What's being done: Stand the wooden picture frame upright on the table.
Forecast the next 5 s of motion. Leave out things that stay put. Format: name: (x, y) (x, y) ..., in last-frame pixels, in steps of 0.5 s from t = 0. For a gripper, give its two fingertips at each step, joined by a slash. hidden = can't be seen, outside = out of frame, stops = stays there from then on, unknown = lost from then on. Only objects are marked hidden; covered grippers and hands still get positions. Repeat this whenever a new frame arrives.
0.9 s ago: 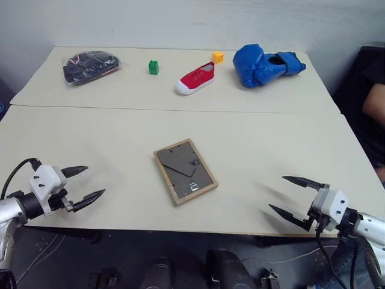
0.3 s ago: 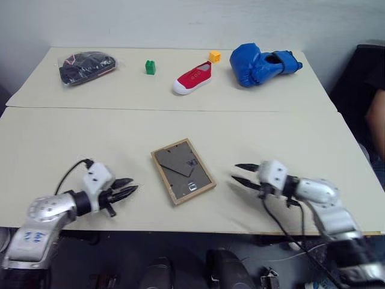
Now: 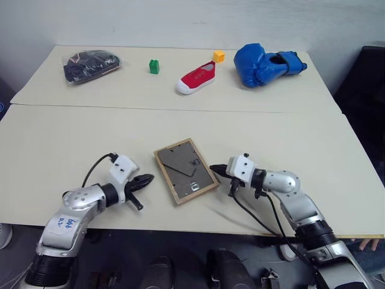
wooden picture frame: (185, 171) (195, 174) (196, 176) (195, 175) (193, 173) (194, 165) (195, 155) (195, 151) (194, 153) (193, 154) (188, 159)
left gripper: (153, 175)/(154, 177) (174, 169)/(174, 172) (152, 175)/(160, 181) (171, 179)/(168, 182) (186, 179)/(180, 182) (188, 178)/(185, 178) (187, 172)/(184, 169) (186, 171)/(183, 167) (185, 172)/(183, 168) (184, 172)/(181, 169) (180, 173)/(177, 173)
right gripper: (209, 166)/(209, 168) (216, 188)/(216, 190) (234, 182)/(233, 184) (220, 182)/(220, 184) (214, 180)/(214, 183) (206, 162)/(204, 175) (192, 131)/(188, 163) (179, 119)/(176, 156) (177, 124)/(173, 163) (191, 138)/(186, 178) (205, 139)/(205, 178)

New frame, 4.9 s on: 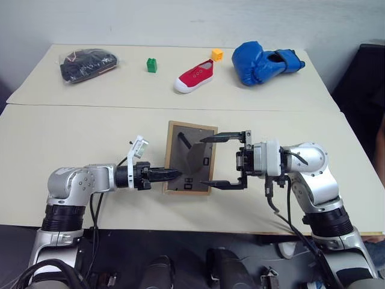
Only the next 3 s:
wooden picture frame: (190, 158) (179, 161) (187, 159) (193, 155) (209, 135) (221, 122) (219, 126)
left gripper: (182, 173)/(179, 172) (170, 172)/(167, 174) (178, 168)/(175, 171) (184, 158)/(179, 167) (156, 153)/(159, 172) (134, 151)/(144, 177) (135, 154)/(144, 179)
right gripper: (199, 141)/(200, 182) (226, 129)/(224, 161) (203, 136)/(204, 156) (200, 135)/(201, 146) (207, 139)/(210, 142) (212, 143)/(217, 138) (210, 147)/(217, 141)

